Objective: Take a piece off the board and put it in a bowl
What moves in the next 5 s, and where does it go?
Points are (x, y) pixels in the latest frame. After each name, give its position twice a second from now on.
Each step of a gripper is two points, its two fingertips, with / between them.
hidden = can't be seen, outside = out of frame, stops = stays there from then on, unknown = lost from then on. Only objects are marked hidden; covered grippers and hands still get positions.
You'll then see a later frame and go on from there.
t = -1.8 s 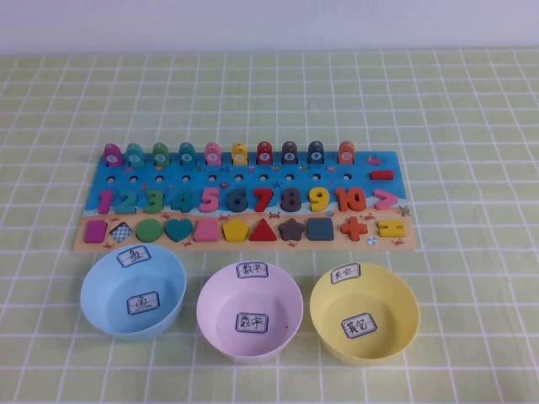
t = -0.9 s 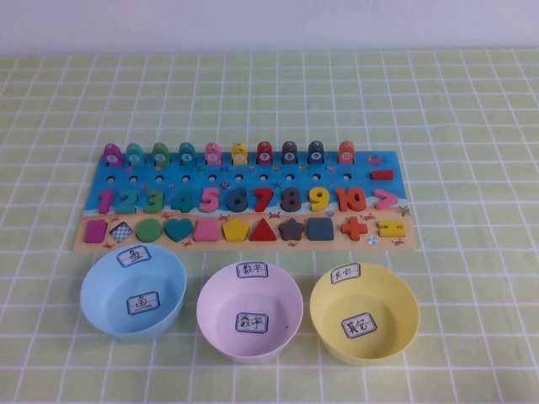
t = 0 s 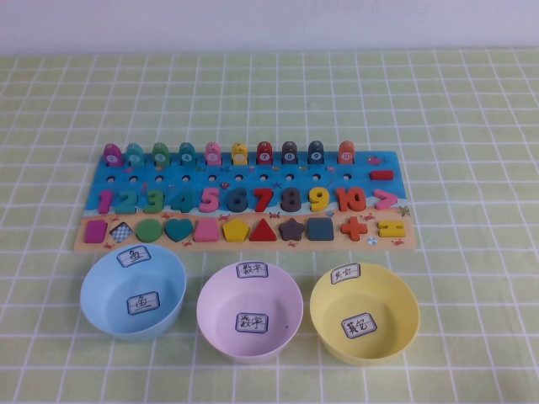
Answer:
robot's left gripper: outside outside outside outside outside outside (151, 155)/(151, 155) (217, 191)/(219, 192) (192, 189)/(223, 201) (191, 193)/(221, 204) (187, 189)/(214, 197)

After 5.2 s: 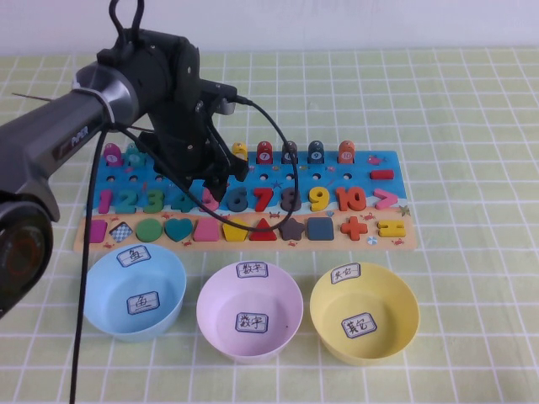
pink number 5 piece: (210, 199) (210, 199) (210, 199) (210, 199) (210, 199) (210, 199) (210, 199) (209, 197) (203, 186) (198, 174) hidden
robot's left gripper: (191, 186)/(217, 194) (194, 192)/(220, 200) (194, 192)/(220, 200) (194, 197)/(218, 207) (195, 196)/(218, 207) (197, 197)/(215, 205) (200, 201)/(219, 208) (201, 202)/(215, 207) (201, 192)/(215, 197) (204, 131)/(219, 137) (196, 228)/(212, 240)

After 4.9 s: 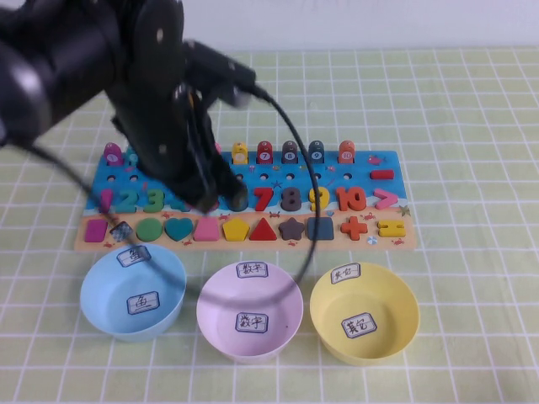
pink number 5 piece: hidden hidden (258, 313) (269, 331) stops
robot's left gripper: (188, 192)/(205, 203) (245, 275)/(259, 289) (252, 302)/(265, 315) (235, 291)/(262, 318) (209, 247)/(209, 248) (90, 340)/(90, 341) (51, 386)/(51, 386) (23, 357)/(23, 357) (7, 373)/(7, 373) outside outside

